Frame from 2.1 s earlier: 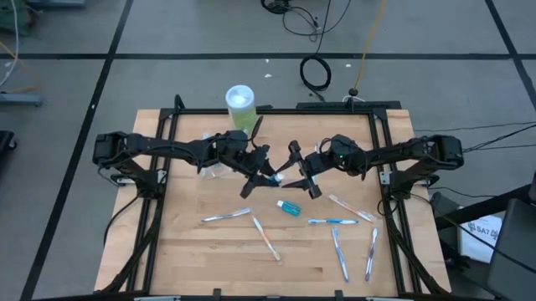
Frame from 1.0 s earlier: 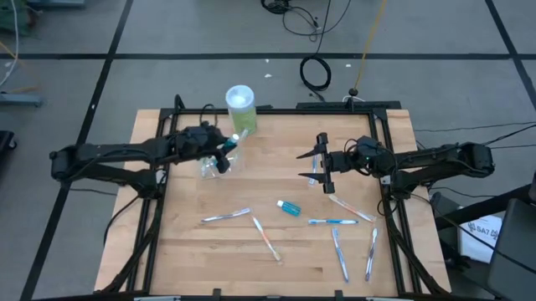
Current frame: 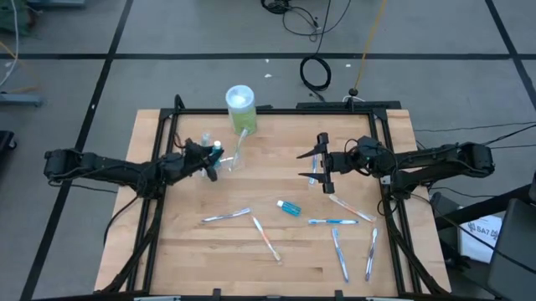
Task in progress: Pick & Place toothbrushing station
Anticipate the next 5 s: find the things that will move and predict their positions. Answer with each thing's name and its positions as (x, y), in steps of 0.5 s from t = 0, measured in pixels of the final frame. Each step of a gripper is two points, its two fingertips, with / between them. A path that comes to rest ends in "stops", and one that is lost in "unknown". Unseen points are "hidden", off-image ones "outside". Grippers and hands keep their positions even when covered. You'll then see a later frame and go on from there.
small blue mouthwash bottle: (215, 150) (214, 155) (215, 154) (216, 154) (217, 155) (217, 155) (219, 159) stops
robot's right gripper: (298, 172)/(297, 158) (298, 172)/(297, 158) (270, 162)/(271, 149) (251, 162)/(252, 150) (251, 161)/(252, 150) (251, 162)/(252, 150) (251, 161)/(252, 149) (250, 161)/(252, 149) (252, 170)/(251, 158) (259, 173)/(259, 162) (309, 162)/(310, 151)

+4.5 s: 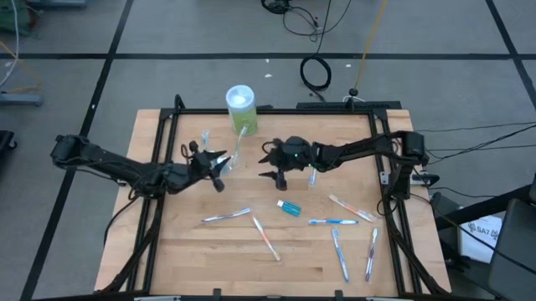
wrapped blue toothbrush: (314, 166) (314, 166) (314, 166) (314, 166) (314, 166) (314, 168) (311, 169) (294, 173) (275, 171) (260, 167) (247, 155)
robot's left gripper: (227, 151)/(231, 157) (227, 149)/(231, 154) (228, 147)/(232, 152) (231, 148)/(234, 154) (231, 148)/(234, 154) (225, 145)/(228, 150) (224, 149)/(227, 154) (232, 182)/(232, 188) (230, 174)/(231, 180) stops
robot's right gripper: (259, 173)/(259, 162) (309, 162)/(310, 151) (321, 173)/(315, 164) (316, 175)/(309, 167) (315, 176)/(313, 173) (314, 175)/(313, 174) (305, 174)/(304, 173) (287, 180)/(287, 180) (265, 169)/(265, 168) (255, 164)/(255, 164) (241, 149)/(241, 148)

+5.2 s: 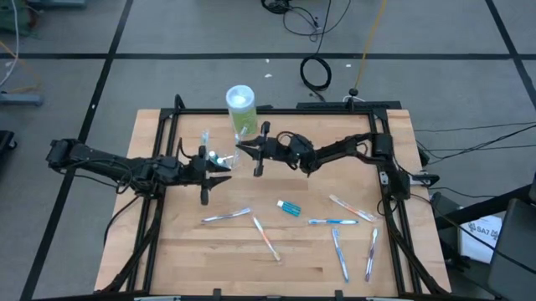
robot's left gripper: (231, 170)/(232, 177) (231, 170)/(232, 177) (231, 171)/(232, 178) (231, 171)/(232, 177) (231, 173)/(232, 180) (231, 180)/(231, 187) (229, 188)/(229, 195) (234, 197)/(233, 203) (234, 204)/(234, 210) (235, 206)/(235, 217) (238, 210)/(238, 219)
robot's right gripper: (237, 145)/(237, 144) (233, 139)/(233, 138) (233, 143)/(233, 143) (236, 142)/(237, 140) (235, 144)/(238, 137) (242, 149)/(245, 140) (250, 161)/(253, 151) (254, 171)/(256, 162) stops

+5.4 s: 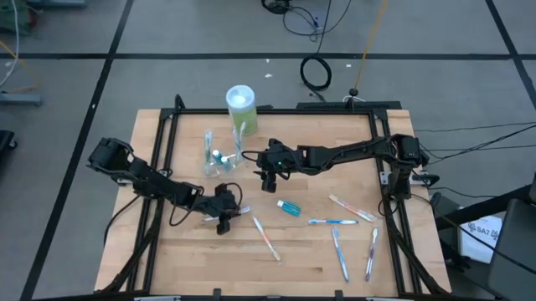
wrapped purple toothbrush: (227, 216) (227, 214) (224, 203) (217, 186) (202, 162) (193, 146) (198, 144) (202, 145) (207, 144) (206, 134) (208, 133)
robot's left gripper: (237, 212)/(238, 217) (238, 214)/(238, 215) (239, 207)/(239, 208) (231, 180)/(231, 180) (209, 145)/(209, 146) (195, 131)/(196, 131) (199, 132)/(199, 132) (203, 135)/(203, 135) (206, 131)/(206, 131) (212, 125)/(212, 125) (213, 123)/(213, 123)
robot's right gripper: (254, 172)/(256, 162) (254, 172)/(256, 162) (254, 171)/(256, 162) (257, 170)/(259, 161) (258, 166)/(260, 157) (254, 158)/(256, 149) (245, 148)/(248, 138) (239, 138)/(243, 128) stops

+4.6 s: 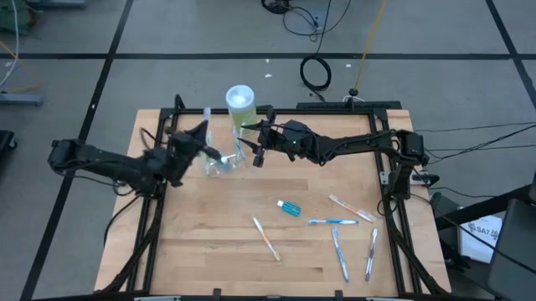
wrapped purple toothbrush: (205, 132) (209, 134) (209, 137) (209, 140) (209, 143) (211, 146) (210, 147) (210, 149) stops
robot's left gripper: (208, 121)/(208, 121) (214, 124)/(214, 124) (209, 133)/(209, 133) (219, 132)/(219, 132) (215, 134)/(215, 134) (218, 136)/(218, 136) (213, 138)/(213, 138) (211, 143)/(211, 144) (208, 145)/(212, 147) (205, 142)/(211, 145) (213, 136)/(219, 140)

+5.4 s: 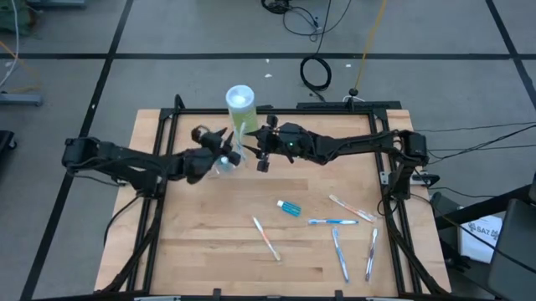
robot's left gripper: (228, 128)/(234, 132) (223, 124)/(229, 129) (220, 127)/(225, 131) (217, 130)/(222, 133) (219, 131)/(220, 132) (219, 132)/(219, 132) (205, 140)/(205, 140) (200, 146)/(201, 147) (197, 145)/(203, 149) (198, 136)/(205, 141) (200, 133)/(207, 139)
robot's right gripper: (243, 144)/(246, 134) (259, 149)/(261, 139) (263, 152)/(265, 143) (263, 152)/(265, 143) (263, 152)/(265, 142) (263, 152)/(265, 142) (262, 152)/(265, 142) (262, 151)/(264, 142) (263, 154)/(265, 145) (265, 167)/(266, 158) (282, 190)/(283, 181)

